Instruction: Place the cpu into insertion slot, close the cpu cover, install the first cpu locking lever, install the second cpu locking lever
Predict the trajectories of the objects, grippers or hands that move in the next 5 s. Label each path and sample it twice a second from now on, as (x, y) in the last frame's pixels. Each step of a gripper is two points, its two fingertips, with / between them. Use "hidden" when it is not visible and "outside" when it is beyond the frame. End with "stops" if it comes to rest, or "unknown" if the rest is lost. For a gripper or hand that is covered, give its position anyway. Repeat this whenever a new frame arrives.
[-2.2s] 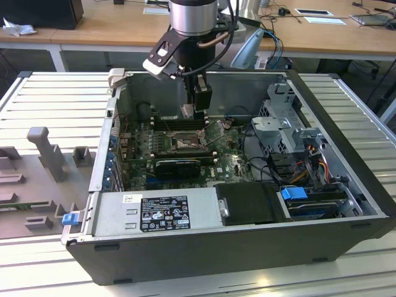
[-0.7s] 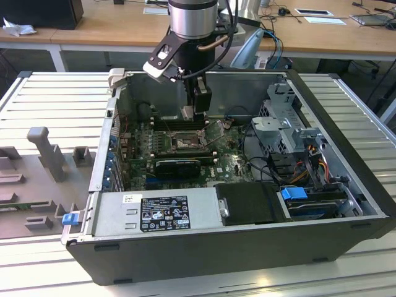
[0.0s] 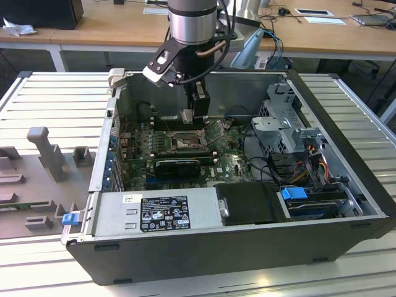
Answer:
silver CPU chip: (191, 115) (191, 117) (191, 119) (191, 121) (191, 123) (190, 125) (190, 127) (190, 130) (190, 132) stops
gripper: (197, 125)/(193, 112) (197, 127)/(194, 113) (196, 129)/(194, 116) (196, 131)/(194, 118) (195, 133)/(194, 120) (194, 135)/(194, 121) (194, 137)/(192, 124) (194, 139)/(192, 126) (193, 141)/(192, 128) stops

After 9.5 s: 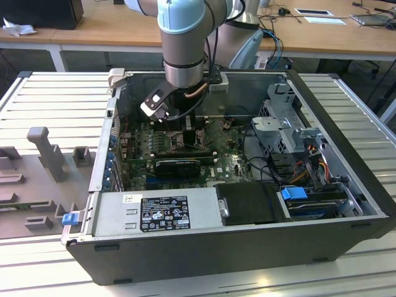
gripper: (189, 149)/(188, 134) (189, 148)/(188, 134) (190, 146)/(188, 131) (190, 142)/(188, 130) (189, 136)/(189, 135) (189, 135)/(189, 134) (189, 134)/(189, 134) (192, 134)/(192, 134) stops

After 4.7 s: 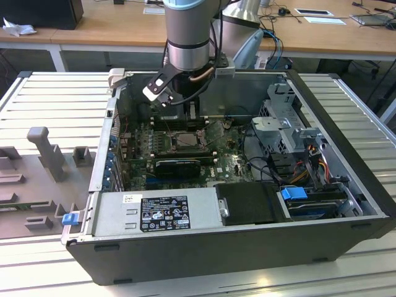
gripper: (192, 132)/(192, 132) (192, 131)/(192, 131) (192, 130)/(192, 130) (192, 128)/(192, 128) (192, 127)/(192, 127) (193, 126)/(193, 126) (194, 125)/(194, 125) (194, 124)/(194, 124) stops

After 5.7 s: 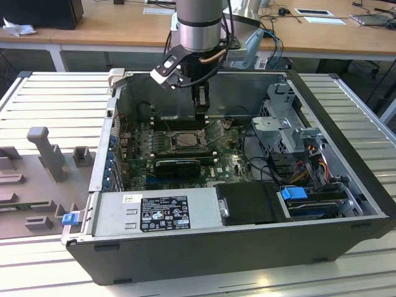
gripper: (200, 120)/(200, 120) (203, 120)/(203, 120) (205, 120)/(205, 120) (207, 120)/(207, 120) (211, 120)/(211, 120) (215, 120)/(215, 120) (217, 120)/(217, 120) (219, 120)/(219, 120) (221, 120)/(221, 120) (227, 121)/(227, 121) (231, 125)/(231, 125)

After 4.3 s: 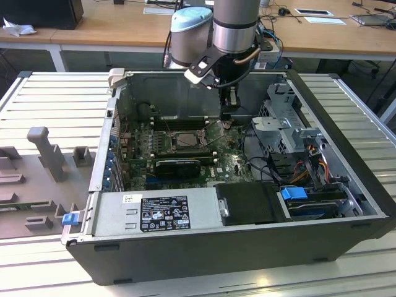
gripper: (224, 120)/(224, 120) (230, 124)/(230, 123) (230, 127)/(230, 127) (229, 128)/(229, 128) (228, 128)/(228, 128) (227, 128)/(227, 128) (226, 128)/(226, 128) (225, 128)/(225, 128) stops

